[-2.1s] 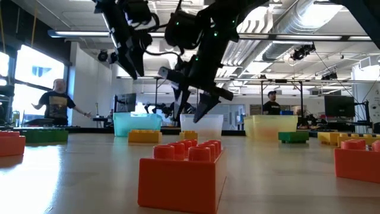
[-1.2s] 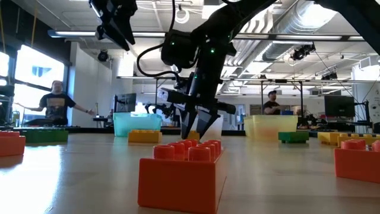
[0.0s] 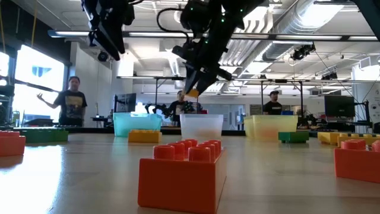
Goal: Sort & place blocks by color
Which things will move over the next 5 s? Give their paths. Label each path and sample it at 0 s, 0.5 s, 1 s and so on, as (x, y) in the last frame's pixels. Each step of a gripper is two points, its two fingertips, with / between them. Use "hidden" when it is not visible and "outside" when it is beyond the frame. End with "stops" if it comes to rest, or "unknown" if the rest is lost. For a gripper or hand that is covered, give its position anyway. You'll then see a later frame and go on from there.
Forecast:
small yellow block: (192, 93) (205, 101) (204, 117) (202, 133) stops
long green block: (43, 136) (43, 136) (43, 136) (43, 136) (43, 136) (43, 136) (45, 135) (71, 124) (111, 104) (134, 96) (140, 107)
robot's left gripper: (118, 59)/(123, 54) (104, 73)/(111, 68) (85, 88)/(97, 84) (60, 101)/(76, 99) (38, 112)/(59, 111) (39, 125)/(59, 128) (40, 137)/(53, 141) (68, 126)/(73, 126) (113, 104)/(117, 103) (134, 95)/(137, 94) (137, 102)/(141, 102)
robot's right gripper: (187, 94)/(193, 96) (199, 102)/(204, 104) (201, 106)/(206, 108) (198, 105)/(204, 107) (197, 105)/(203, 106) (196, 104)/(203, 106) (196, 104)/(202, 105) (199, 105)/(206, 108) (192, 98)/(201, 105) (184, 95)/(197, 103) (222, 104)/(239, 104)

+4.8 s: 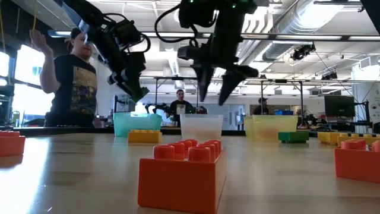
long green block: (140, 94) (140, 127) hidden hidden hidden hidden hidden hidden hidden hidden hidden
long yellow block: (362, 141) (362, 141) (362, 141) (362, 141) (362, 141) (360, 141) (356, 139) (321, 116) (239, 75) (211, 64) (201, 95)
robot's left gripper: (137, 97)/(141, 97) (138, 105)/(143, 104) (143, 96)/(148, 94) (161, 76)/(167, 72) (165, 73)/(173, 66) (169, 70)/(177, 62) (170, 68)/(178, 58) (168, 70)/(176, 62) (161, 73)/(169, 70) (156, 75)/(163, 75) (153, 76)/(160, 76)
robot's right gripper: (203, 102)/(219, 105) (250, 103)/(265, 99) (294, 94)/(301, 86) (335, 96)/(340, 88) (358, 114)/(364, 112) (373, 142)/(371, 139) (378, 152)/(376, 151) (327, 121)/(328, 123) (237, 79)/(242, 84) (204, 62)/(208, 68) (195, 97)/(200, 101)

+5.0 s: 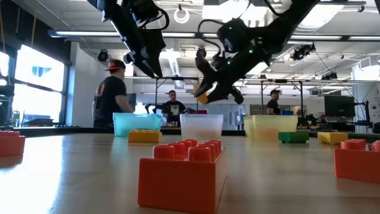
long yellow block: (201, 95) (198, 104) (196, 118) (194, 132) stops
red block: (9, 144) (9, 144) (9, 144) (9, 144) (9, 144) (9, 144) (9, 144) (9, 144) (10, 144) (11, 144) (27, 135)
robot's left gripper: (153, 76)/(160, 76) (155, 79)/(160, 74) (136, 84)/(139, 78) (103, 83)/(96, 76) (85, 75)/(66, 67) (56, 67)/(21, 56) (49, 77)/(5, 71) (42, 97)/outside (35, 122)/outside (31, 134)/outside (31, 153)/outside
robot's right gripper: (195, 97)/(200, 101) (195, 111)/(201, 111) (197, 115)/(205, 115) (193, 106)/(202, 107) (195, 84)/(204, 88) (200, 79)/(208, 84) (200, 79)/(209, 84) (197, 76)/(206, 82) stops

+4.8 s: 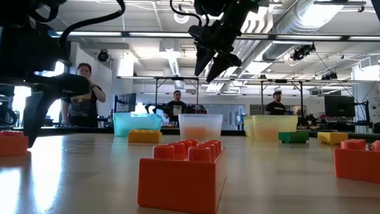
red block: (11, 144) (49, 122) (87, 99) (136, 76) (169, 58) (179, 50) (183, 51) (189, 58) (208, 72) (241, 83) (259, 99)
robot's left gripper: (33, 150)/outside (21, 153)/outside (78, 113)/(64, 115) (144, 81)/(140, 83) (172, 59)/(172, 61) (178, 53)/(179, 54) (178, 52)/(180, 54) (182, 46)/(185, 48) (181, 45)/(187, 47) (176, 45)/(183, 48) (175, 46)/(182, 49)
robot's right gripper: (197, 76)/(207, 81) (197, 76)/(207, 81) (192, 58)/(204, 69) (178, 34)/(188, 51) (180, 39)/(190, 55) (179, 43)/(190, 58) (180, 44)/(183, 49) (186, 52)/(189, 56) (200, 65)/(203, 68) (241, 77)/(243, 77) (259, 101)/(261, 100)

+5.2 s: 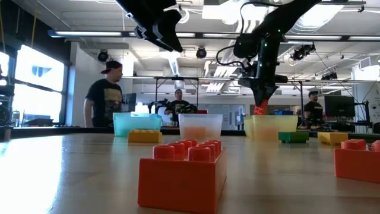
red block: (261, 107) (262, 108) (261, 111) (265, 130) stops
long yellow block: (145, 136) (145, 136) (145, 136) (145, 136) (145, 136) (151, 133) (180, 106) (190, 91) (196, 111) (201, 132) (201, 132)
robot's left gripper: (173, 49)/(181, 51) (158, 71)/(164, 70) (149, 87)/(150, 85) (151, 107)/(147, 108) (149, 131)/(143, 132) (154, 137)/(151, 138) (179, 111)/(178, 112) (193, 88)/(195, 89) (197, 90)/(199, 90) (194, 91)/(199, 90) (188, 62)/(191, 59)
robot's right gripper: (258, 107)/(261, 106) (260, 108)/(264, 108) (258, 108)/(262, 108) (257, 109)/(265, 108) (257, 109)/(265, 108) (253, 107)/(261, 107) (250, 79)/(258, 82) (249, 54)/(256, 59) (247, 40)/(256, 49) (249, 25)/(260, 35) (266, 30)/(272, 38)

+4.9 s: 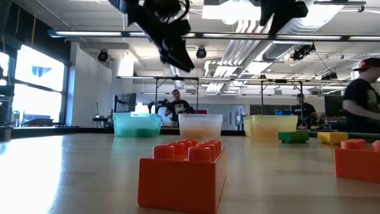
green block: (293, 137) (293, 137) (293, 137) (293, 137) (293, 137) (269, 112) (240, 80) (210, 49) (201, 38) (196, 34) (191, 29)
robot's left gripper: (189, 71)/(193, 69) (174, 44)/(175, 38) (172, 45)/(173, 38) (172, 45)/(173, 37) (172, 45)/(174, 37) (171, 46)/(173, 39) (171, 46)/(173, 39) (178, 41)/(179, 34) (187, 29)/(186, 20) (189, 27)/(188, 18) (190, 24)/(189, 20)
robot's right gripper: (262, 28)/(270, 36) (283, 55)/(280, 60) (293, 102)/(282, 102) (296, 123)/(284, 120) (303, 142)/(290, 139) (295, 140)/(289, 139) (244, 99)/(242, 101) (211, 53)/(210, 56) (198, 40)/(198, 44) (189, 31)/(190, 35) (190, 32)/(191, 36)

